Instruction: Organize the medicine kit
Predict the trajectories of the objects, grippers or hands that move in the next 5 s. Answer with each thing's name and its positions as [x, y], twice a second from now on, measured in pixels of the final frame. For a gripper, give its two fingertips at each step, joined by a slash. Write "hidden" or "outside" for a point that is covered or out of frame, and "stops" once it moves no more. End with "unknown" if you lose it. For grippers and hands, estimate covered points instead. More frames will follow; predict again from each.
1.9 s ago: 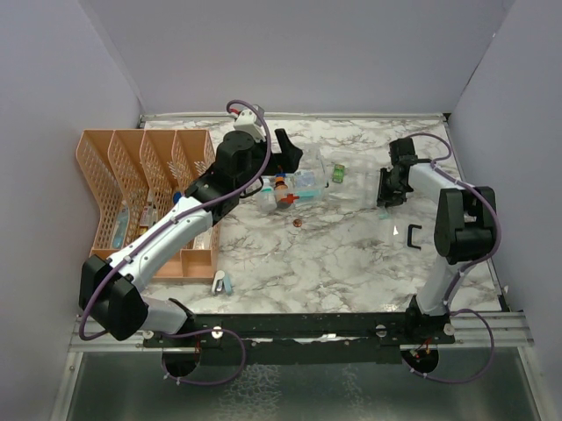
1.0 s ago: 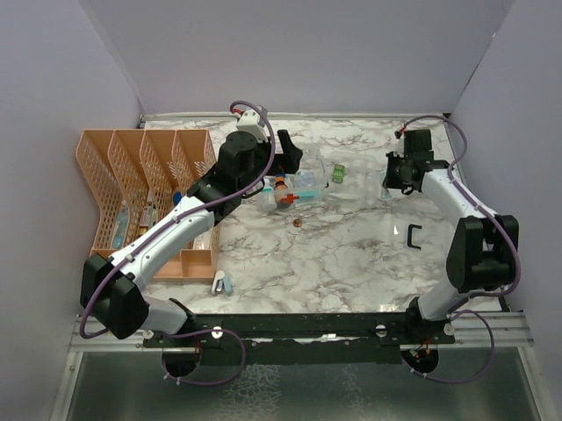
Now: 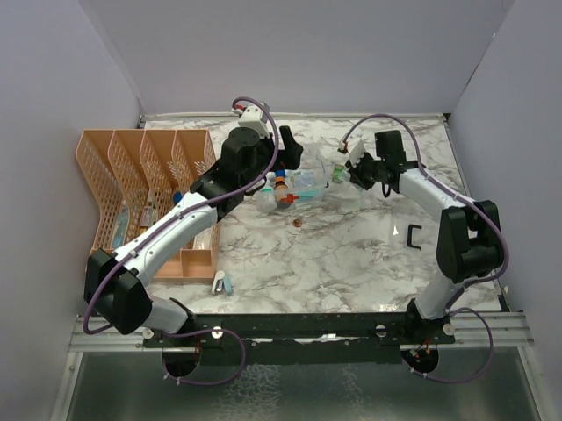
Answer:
pale teal packet: [350, 182] [346, 190] [344, 195] stops
robot's left gripper: [270, 147]/[301, 147] [272, 145]/[303, 146] [275, 143]/[305, 144] [275, 142]/[306, 143] [275, 145]/[305, 146] [274, 144]/[305, 145] [274, 145]/[304, 147] [274, 145]/[304, 147] [270, 144]/[301, 148] [237, 124]/[274, 128] [226, 118]/[265, 121]
robot's right gripper: [350, 180]/[351, 179] [344, 187]/[345, 185] [341, 194]/[344, 188] [340, 188]/[344, 183] [341, 198]/[343, 195] [343, 192]/[346, 189] [343, 190]/[347, 185] [339, 193]/[343, 188] [345, 189]/[353, 184] [338, 211]/[348, 209] [298, 228]/[313, 223]

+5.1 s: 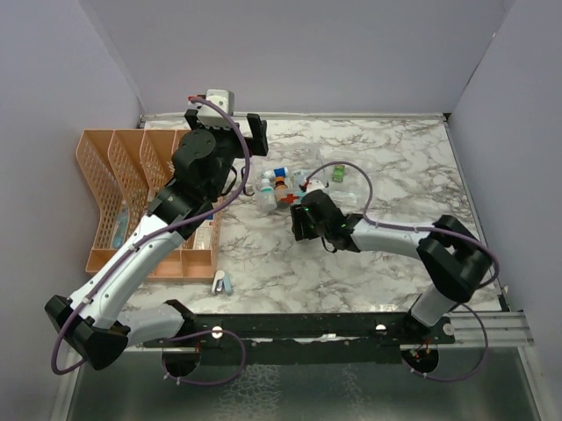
robot's left gripper: [225, 118]/[264, 121] [220, 116]/[260, 119] [221, 115]/[260, 119] [221, 116]/[261, 120] [222, 117]/[262, 120] [228, 119]/[266, 122] [233, 121]/[271, 125] [237, 123]/[274, 127] stops
robot's right gripper: [294, 227]/[310, 223] [292, 222]/[305, 220] [293, 220]/[302, 218] [298, 220]/[305, 219] [314, 214]/[321, 214] [364, 199]/[371, 201] [374, 180]/[381, 183] [371, 179]/[378, 181] stops

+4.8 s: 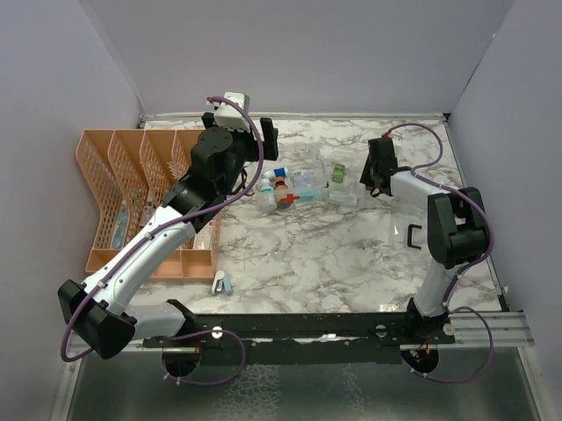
pale teal packet: [343, 198] [343, 198] [343, 198] [343, 198] [343, 198] [344, 198] [349, 197] [356, 196] [360, 194] [368, 194] [374, 192]
small round copper tin: [368, 188] [368, 188] [368, 188] [368, 189] [368, 189] [369, 188] [375, 186] [382, 186] [387, 184] [396, 185] [403, 187]
clear divided tray: [353, 182] [353, 182] [353, 182] [353, 182] [353, 182] [354, 182] [359, 180] [366, 179] [370, 177] [378, 177] [383, 173]
small green box: [338, 174] [338, 174] [338, 174] [338, 174] [338, 173] [339, 172] [344, 169] [351, 169] [355, 166] [362, 166] [365, 165]
clear medicine box with red cross: [292, 182] [292, 182] [292, 182] [292, 182] [292, 182] [292, 182] [292, 182] [293, 182] [296, 187] [300, 194] [303, 197]
robot's left gripper: [239, 125]/[276, 129] [240, 125]/[276, 129] [240, 126]/[276, 129] [240, 127]/[276, 130] [239, 127]/[276, 131] [242, 131]/[278, 135] [242, 156]/[272, 156] [246, 175]/[263, 173] [252, 180]/[258, 180] [265, 186]/[271, 188] [257, 182]/[278, 187]
robot's right gripper: [367, 178]/[377, 180] [365, 173]/[375, 176] [354, 166]/[366, 169] [347, 177]/[359, 180] [348, 178]/[356, 179] [353, 178]/[355, 179] [358, 175]/[361, 175] [364, 175]/[367, 175] [367, 170]/[370, 170] [380, 173]/[383, 173] [385, 172]/[388, 172]

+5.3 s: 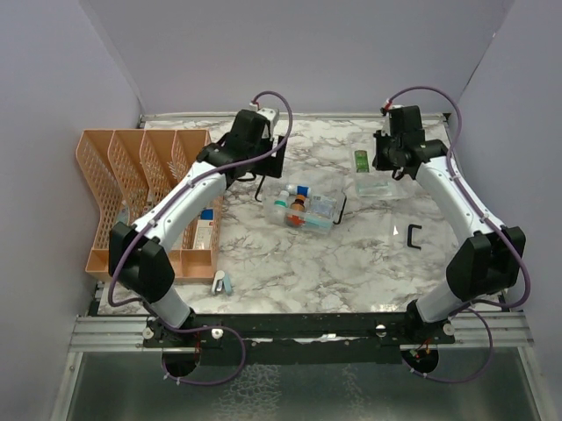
pale teal packet: [373, 187] [357, 190] [341, 192] [328, 195] [328, 197] stops
clear divided tray: [380, 167] [354, 171] [327, 176] [306, 180] [305, 184] [304, 188] stops
small green box: [361, 161] [342, 173] [323, 184] [308, 193] [307, 197] [305, 200] stops
robot's left gripper: [256, 162]/[281, 167] [237, 100]/[268, 107] [209, 90]/[246, 95] [206, 93]/[243, 97] [205, 99]/[242, 101] [205, 99]/[242, 101] [206, 101]/[243, 103] [206, 101]/[243, 104] [209, 106]/[246, 108] [237, 130]/[269, 140] [252, 146]/[280, 157]
robot's right gripper: [377, 163]/[380, 163] [334, 159]/[336, 158] [305, 165]/[307, 162] [306, 181]/[307, 179] [300, 184]/[301, 182] [300, 187]/[301, 185] [298, 190]/[299, 188] [297, 192]/[300, 184] [306, 187]/[310, 177] [334, 157]/[345, 150] [399, 182]/[421, 191]

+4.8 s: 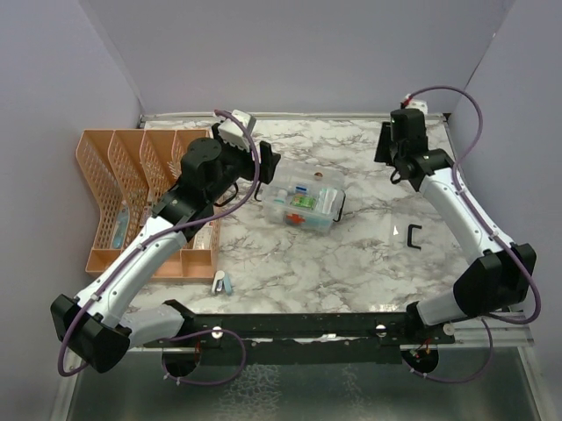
clear lid with black handle: [416, 236] [416, 236] [416, 236] [415, 236] [400, 228] [393, 223] [392, 223] [391, 225] [388, 230] stops
robot's left gripper: [250, 142]/[279, 154] [253, 145]/[282, 157] [255, 146]/[283, 158] [259, 148]/[287, 161] [261, 149]/[288, 162] [261, 149]/[289, 162] [264, 151]/[292, 164] [296, 179]/[320, 193] [320, 219]/[341, 231] [330, 229]/[350, 239] [332, 231]/[352, 241]
robot's right gripper: [383, 152]/[402, 155] [397, 215]/[420, 226] [392, 220]/[414, 230] [391, 223]/[413, 233] [375, 217]/[394, 225] [370, 213]/[390, 219] [371, 214]/[388, 219] [373, 213]/[389, 220] [370, 211]/[383, 219] [369, 217]/[384, 226] [370, 218]/[388, 226]

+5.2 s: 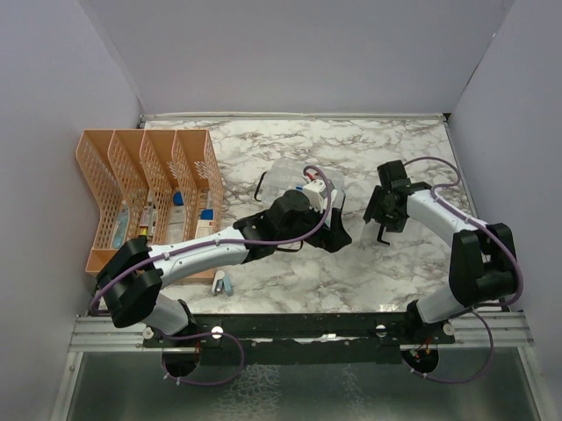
robot's left gripper: [331, 230]/[351, 240] [329, 230]/[350, 240] [328, 230]/[349, 239] [327, 231]/[349, 240] [336, 237]/[358, 246] [336, 237]/[358, 245] [335, 238]/[357, 246] [336, 235]/[358, 243] [341, 240]/[363, 245] [344, 245]/[366, 246] [342, 246]/[364, 246]

